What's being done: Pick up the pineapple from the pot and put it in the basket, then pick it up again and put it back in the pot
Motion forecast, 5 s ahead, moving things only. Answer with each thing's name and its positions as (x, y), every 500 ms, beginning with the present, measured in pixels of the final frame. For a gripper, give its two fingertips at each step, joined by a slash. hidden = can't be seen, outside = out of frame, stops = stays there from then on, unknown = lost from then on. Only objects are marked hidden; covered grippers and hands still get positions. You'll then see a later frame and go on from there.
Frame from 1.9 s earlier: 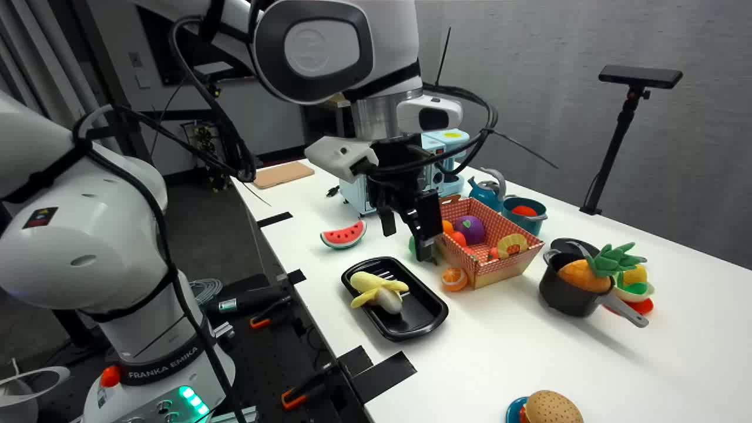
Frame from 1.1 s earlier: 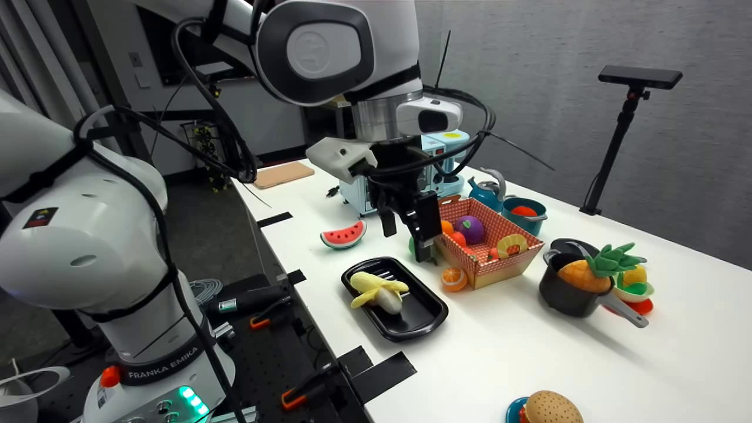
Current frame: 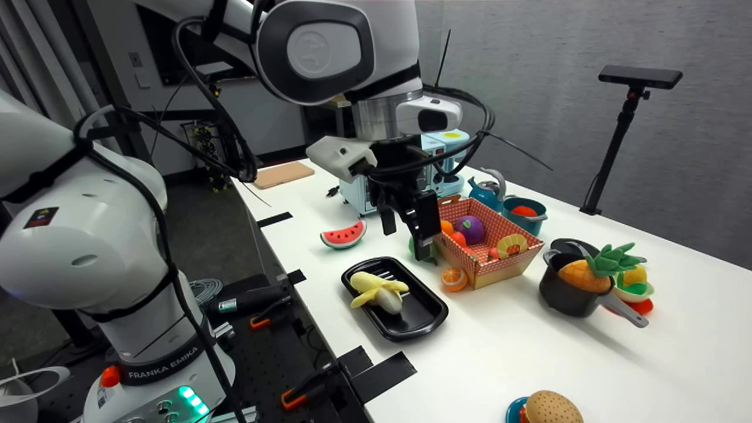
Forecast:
gripper: (423, 256)/(393, 234) (422, 258)/(393, 235) (437, 252)/(414, 226) (459, 261)/(442, 230) (469, 260)/(454, 230) (475, 260)/(461, 231) (482, 260)/(468, 230) (489, 258)/(474, 230) (515, 251)/(496, 225) (539, 252)/(520, 228) (562, 245)/(541, 222)

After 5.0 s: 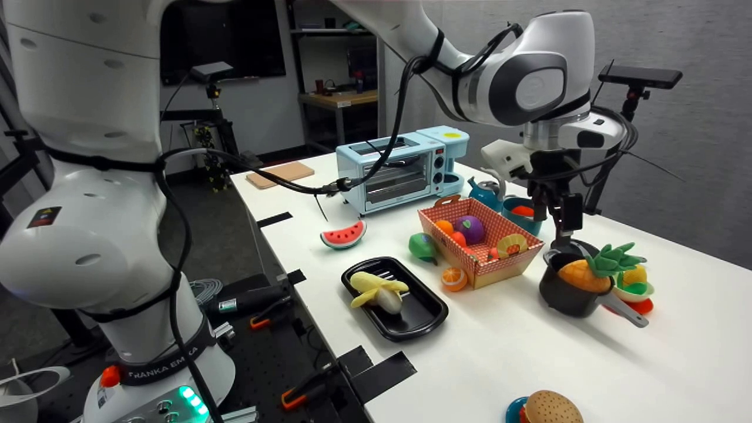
plush pineapple: (597, 270) (597, 270) (597, 270) (597, 270) (597, 270) (597, 270) (597, 270) (597, 270) (596, 267) (593, 255) (582, 237)
gripper: (562, 245)/(541, 222) (570, 252)/(551, 228) (583, 256)/(564, 231) (605, 257)/(586, 231) (612, 267)/(594, 239) (605, 281)/(587, 253) (610, 277)/(592, 250) (610, 275)/(597, 256) (605, 269)/(603, 266) (608, 251)/(606, 249) (598, 229)/(596, 227)

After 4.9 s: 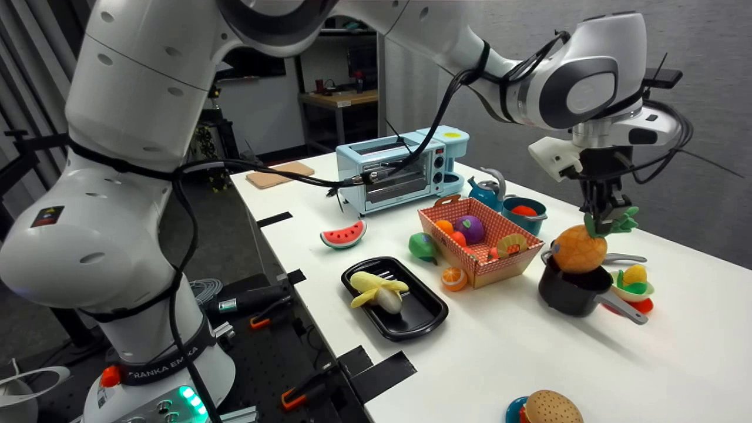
plush pineapple: (590, 241) (561, 227) (538, 208) (514, 197) (493, 192) (486, 194) (488, 201) (491, 209) (490, 223) stops
gripper: (603, 233)/(601, 231) (579, 218)/(577, 217) (549, 196)/(547, 194) (531, 185)/(529, 184) (503, 178)/(501, 177) (498, 180)/(496, 179) (501, 189)/(499, 188) (504, 196)/(501, 195) (513, 202)/(496, 194) (518, 202)/(493, 190) (506, 205)/(481, 195)

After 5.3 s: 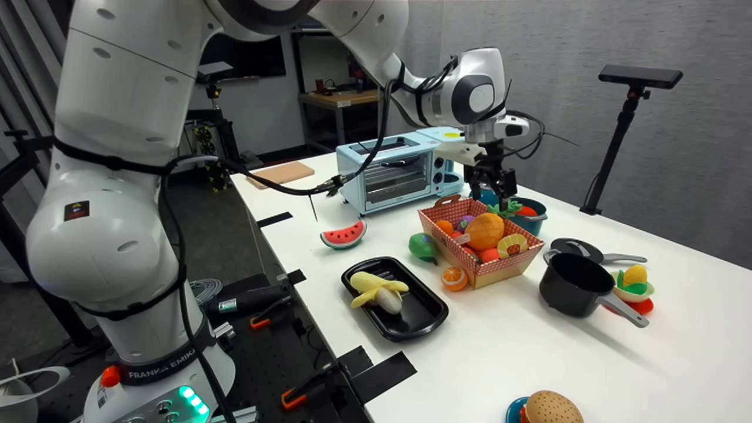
plush pineapple: (489, 227) (487, 227) (488, 231) (492, 231) (497, 228) (509, 212) (526, 196) (552, 194) (578, 192) (589, 207) (598, 223)
gripper: (503, 209)/(478, 199) (507, 224)/(483, 213) (509, 235)/(485, 224) (507, 236)/(493, 230) (508, 231)/(503, 229) (517, 212)/(513, 210) (533, 194)/(529, 193) (561, 189)/(557, 187) (583, 195)/(578, 193) (595, 212)/(590, 209) (605, 227)/(600, 223)

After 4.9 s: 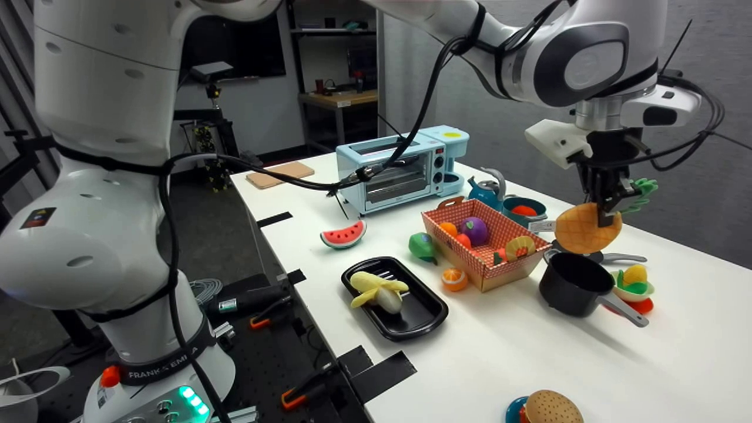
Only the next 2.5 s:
plush pineapple: (598, 221) (598, 238) (597, 255) (597, 270) (598, 274) (599, 276)
gripper: (604, 225)/(600, 221) (606, 230)/(601, 226) (608, 245)/(589, 228) (609, 251)/(581, 225) stops

